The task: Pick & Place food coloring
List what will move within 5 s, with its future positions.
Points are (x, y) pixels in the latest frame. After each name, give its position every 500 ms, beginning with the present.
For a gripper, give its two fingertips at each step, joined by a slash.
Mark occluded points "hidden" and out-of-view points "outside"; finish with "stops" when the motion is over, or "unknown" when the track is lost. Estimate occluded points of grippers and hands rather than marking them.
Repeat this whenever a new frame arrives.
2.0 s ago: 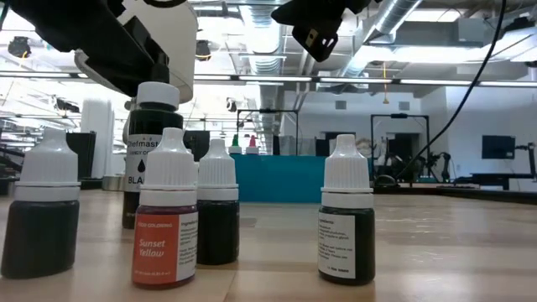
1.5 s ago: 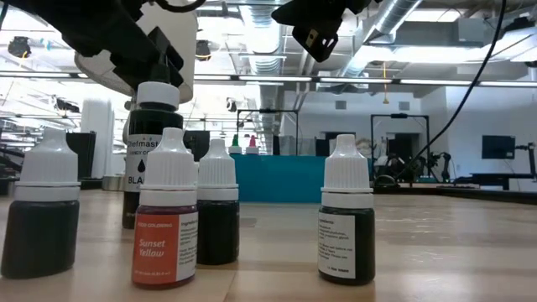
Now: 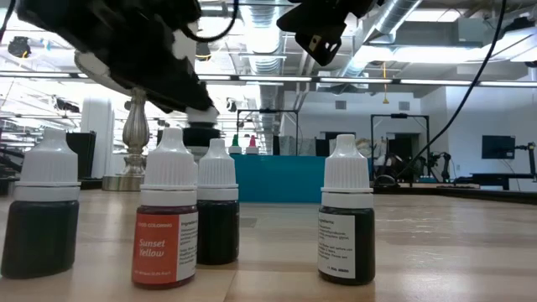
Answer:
large black food coloring bottle: (199, 162) (232, 164) (267, 164) stops
robot's left gripper: (210, 128)/(204, 123) (240, 134)/(240, 129) (269, 139)/(270, 133) (275, 132)/(276, 125) (287, 119)/(290, 107) (253, 66)/(253, 48) (179, 23)/outside (167, 23)/(164, 1) (167, 25)/(164, 4) (166, 26)/(164, 5) (163, 29)/(160, 9)
robot's right gripper: outside/(283, 22) (289, 2)/(282, 25) (303, 35)/(298, 53) (355, 12)/(351, 28) (348, 18)/(344, 34) (317, 36)/(316, 50) (275, 77)/(277, 89) (268, 90)/(272, 105) (272, 100)/(275, 112) (259, 104)/(261, 114) (263, 119)/(266, 128)

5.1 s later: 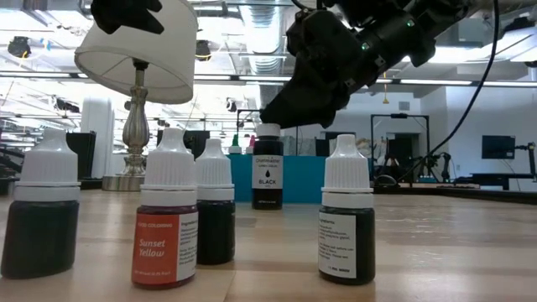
large black food coloring bottle: (268, 164) (267, 164) (265, 140) (279, 104) (294, 100) (290, 117) (283, 137) (275, 157) (274, 163) (274, 166) (274, 168)
robot's right gripper: (264, 120)/(266, 127) (265, 121)/(266, 125) (266, 107)/(267, 110) (281, 61)/(282, 64) (296, 68)/(297, 70) (303, 89)/(305, 90) (287, 114)/(289, 115) (275, 132)/(276, 133) (272, 139)/(274, 140) stops

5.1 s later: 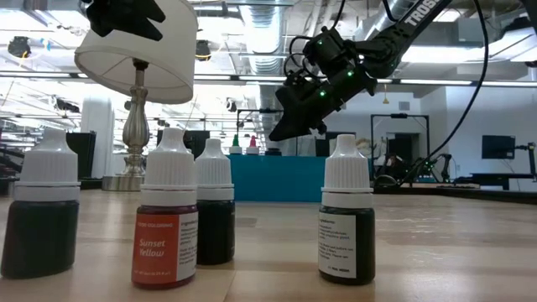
robot's left gripper: (161, 37)/(163, 21) (161, 37)/(163, 20) (161, 37)/(163, 20) (137, 30)/outside outside outside outside outside outside outside outside
robot's right gripper: (270, 138)/(272, 139) (269, 137)/(273, 139) (262, 124)/(266, 125) (279, 56)/(281, 60) (311, 5)/(310, 14) outside outside/(320, 1) outside/(324, 7) stops

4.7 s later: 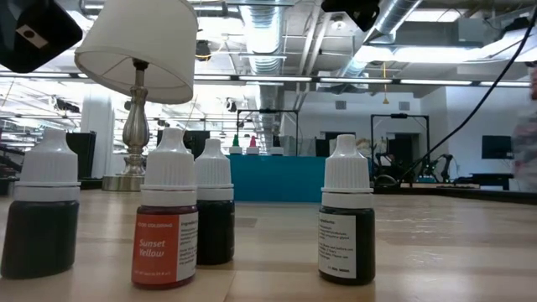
large red food coloring bottle: hidden hidden (0, 107) (2, 109) (27, 124) (66, 147) (141, 155) (207, 159) (258, 162) (280, 164) (282, 163)
robot's left gripper: outside outside (3, 53)/outside (14, 54)/outside (44, 71)/(35, 65) (70, 94)/(66, 92) (142, 111)/(141, 111) (213, 114)/(214, 114) (259, 116)/(260, 115) (278, 122)/(278, 121) (282, 117)/(283, 112)
robot's right gripper: outside/(324, 7) outside/(324, 7) outside/(324, 7) outside/(324, 7) outside/(324, 7) outside/(324, 7) outside/(325, 6) outside outside/(374, 10) (395, 6)/(393, 16) (383, 34)/(382, 42)

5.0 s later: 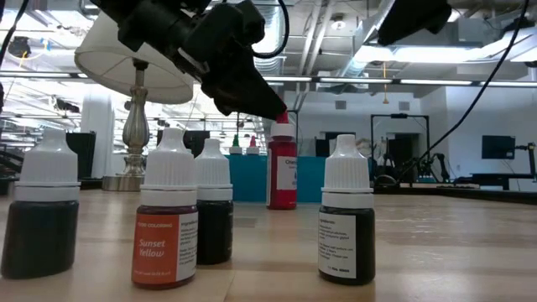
robot's left gripper: (282, 117)/(284, 111) (265, 43)/(264, 29) outside outside outside outside outside outside outside outside (193, 0)/outside
robot's right gripper: (383, 36)/(382, 44) (349, 33)/(350, 41) (316, 3)/(316, 16) (304, 14)/(305, 26) (304, 26)/(305, 38) (298, 36)/(299, 47) (282, 83)/(286, 101) (277, 100)/(282, 114) (281, 108)/(283, 116) (278, 109)/(279, 116) (272, 120)/(275, 126)

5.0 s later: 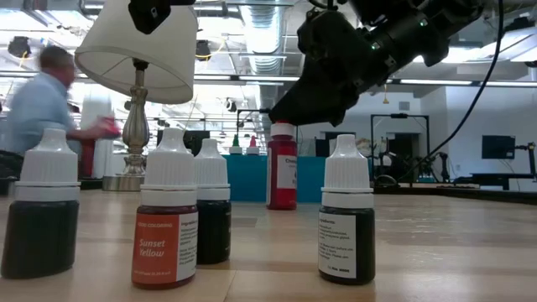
large red food coloring bottle: (282, 163) (282, 163) (279, 156) (268, 122) (302, 96) (307, 127) (295, 156) (294, 158) (292, 160) (290, 157) (289, 156)
robot's right gripper: (272, 119)/(275, 126) (274, 122)/(275, 125) (268, 112)/(269, 115) (257, 81)/(258, 83) (292, 65)/(293, 67) (296, 101)/(298, 102) (285, 128)/(286, 128) (285, 133)/(287, 134) (283, 131)/(285, 132) (282, 130)/(284, 131) (280, 127)/(282, 128)

